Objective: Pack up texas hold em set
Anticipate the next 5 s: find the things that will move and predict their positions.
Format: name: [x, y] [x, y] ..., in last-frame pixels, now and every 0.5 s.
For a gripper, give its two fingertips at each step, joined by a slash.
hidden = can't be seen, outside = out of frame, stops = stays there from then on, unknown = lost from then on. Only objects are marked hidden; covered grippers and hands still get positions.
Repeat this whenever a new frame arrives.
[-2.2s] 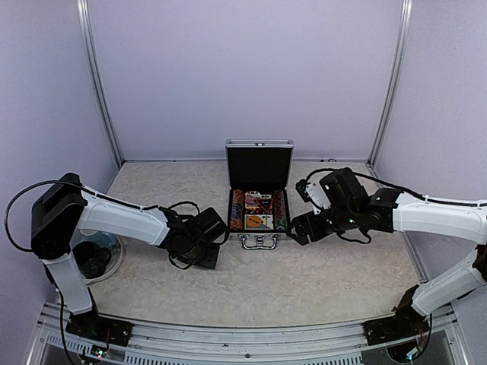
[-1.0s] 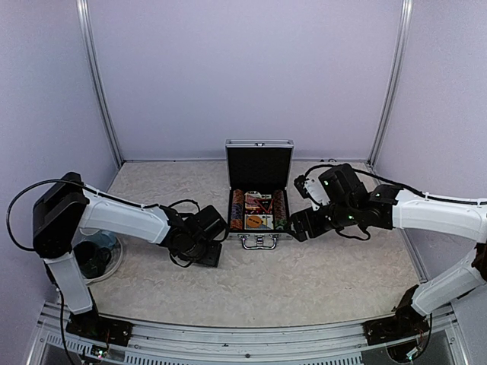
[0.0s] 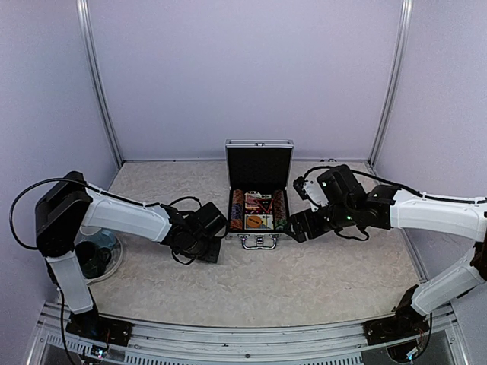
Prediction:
robot's left gripper: [202, 251]/[216, 254] [204, 242]/[222, 245] [198, 246]/[219, 250] [201, 248]/[218, 252] [200, 249]/[219, 252] [203, 248]/[217, 251] [205, 247]/[219, 250] [205, 249]/[220, 252] [210, 249]/[227, 253] [209, 252]/[225, 256] [195, 250]/[217, 256]
robot's right gripper: [284, 230]/[306, 221] [281, 231]/[302, 223] [279, 231]/[300, 223] [278, 232]/[300, 224] [273, 229]/[294, 221] [272, 230]/[294, 222] [262, 222]/[284, 214] [255, 214]/[278, 209] [258, 153]/[264, 163] [240, 161]/[249, 171] [227, 192]/[251, 192]

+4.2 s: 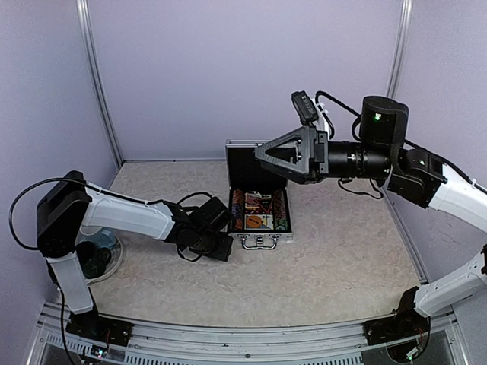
robot's left gripper: [213, 248]/[230, 252] [201, 252]/[218, 256] [194, 248]/[218, 255] [196, 248]/[219, 255] [201, 249]/[218, 254] [203, 249]/[217, 253] [204, 246]/[218, 250] [204, 245]/[223, 250] [205, 244]/[221, 249] [208, 247]/[222, 251] [214, 248]/[228, 252]
robot's right gripper: [257, 152]/[262, 163] [223, 165]/[235, 174] [258, 196]/[285, 192] [267, 192]/[295, 188] [267, 199]/[295, 193] [270, 194]/[297, 190] [265, 197]/[290, 194] [259, 202]/[284, 199] [260, 204]/[284, 201] [261, 207]/[284, 204] [252, 220]/[273, 219]

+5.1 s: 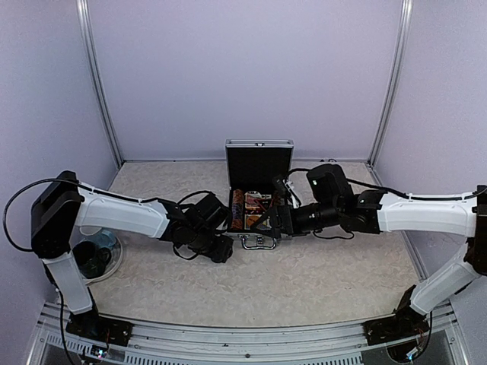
robot's right gripper: [252, 227]/[272, 227] [250, 234]/[270, 235] [251, 234]/[270, 236] [251, 234]/[270, 235] [251, 236]/[271, 237] [251, 237]/[270, 238] [252, 240]/[269, 244] stops

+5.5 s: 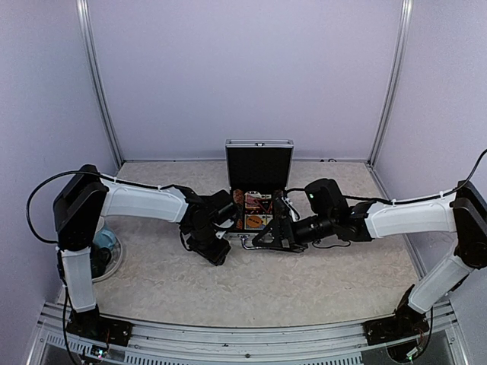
blue small blind button: hidden hidden hidden hidden hidden hidden [257, 273] [313, 291] [370, 309] stops
robot's left gripper: [208, 255]/[222, 264] [209, 256]/[221, 263] [211, 256]/[223, 263] [220, 248]/[232, 255] [225, 251]/[237, 259] [229, 250]/[241, 258] [230, 250]/[242, 259] [233, 248]/[246, 256] [225, 243]/[252, 260] [219, 246]/[246, 263] [206, 246]/[234, 259]
robot's right gripper: [254, 241]/[270, 246] [255, 242]/[271, 247] [255, 242]/[271, 247] [255, 243]/[271, 248] [255, 247]/[268, 254] [251, 243]/[260, 253] [246, 242]/[254, 252] [245, 244]/[253, 252] [272, 232]/[293, 236] [330, 267]/[359, 278] [345, 292]/[377, 302]

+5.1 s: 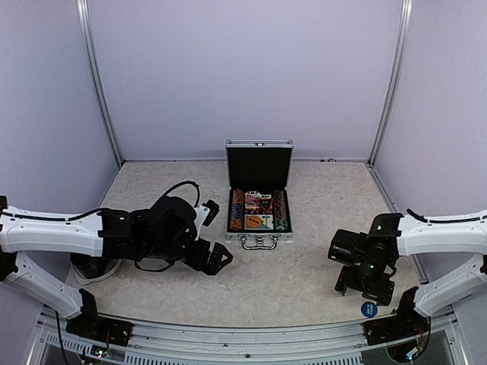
blue small blind button: [370, 309] [370, 309] [370, 309] [369, 310] [369, 310] [354, 312] [339, 314] [338, 314] [337, 314] [334, 314] [331, 314]
robot's left gripper: [204, 246]/[232, 258] [193, 243]/[220, 255] [181, 233]/[208, 243] [181, 233]/[207, 244] [180, 234]/[206, 245] [177, 235]/[203, 246] [175, 235]/[202, 245] stops
robot's right gripper: [345, 293]/[378, 303] [352, 295]/[378, 315] [354, 299]/[379, 321] [354, 300]/[379, 320] [352, 288]/[376, 309] [347, 280]/[372, 300] [301, 274]/[332, 287] [323, 304]/[356, 309] [321, 314]/[349, 315] [324, 319]/[345, 319] [318, 319]/[341, 319]

